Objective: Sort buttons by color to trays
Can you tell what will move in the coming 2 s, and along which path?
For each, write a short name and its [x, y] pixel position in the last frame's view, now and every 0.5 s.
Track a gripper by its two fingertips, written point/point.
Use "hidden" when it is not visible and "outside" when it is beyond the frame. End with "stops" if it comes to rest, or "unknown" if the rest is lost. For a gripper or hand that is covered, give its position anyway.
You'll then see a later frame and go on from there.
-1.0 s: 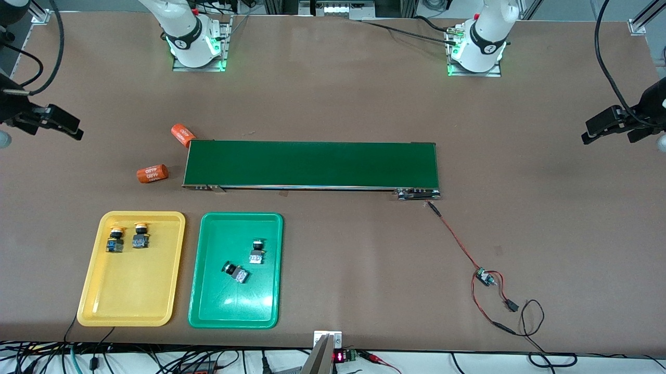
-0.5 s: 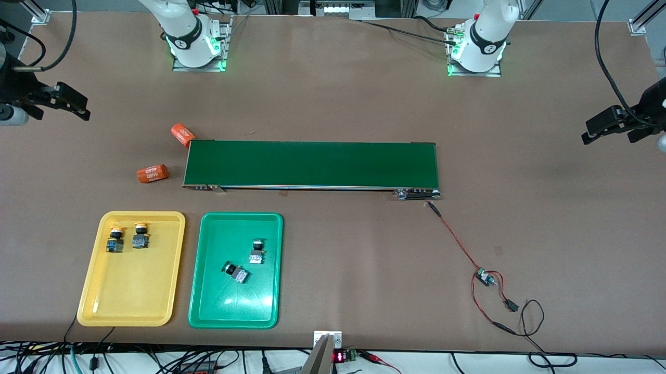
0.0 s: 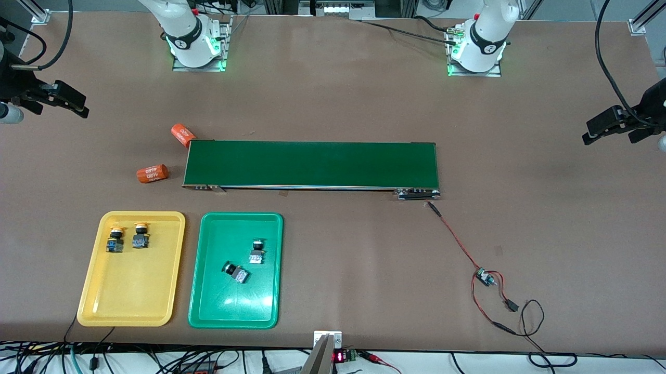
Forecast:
robot's right gripper: [43, 111]/[85, 115] [41, 111]/[84, 115] [32, 119]/[74, 123] [32, 126]/[74, 129] [34, 126]/[76, 129]

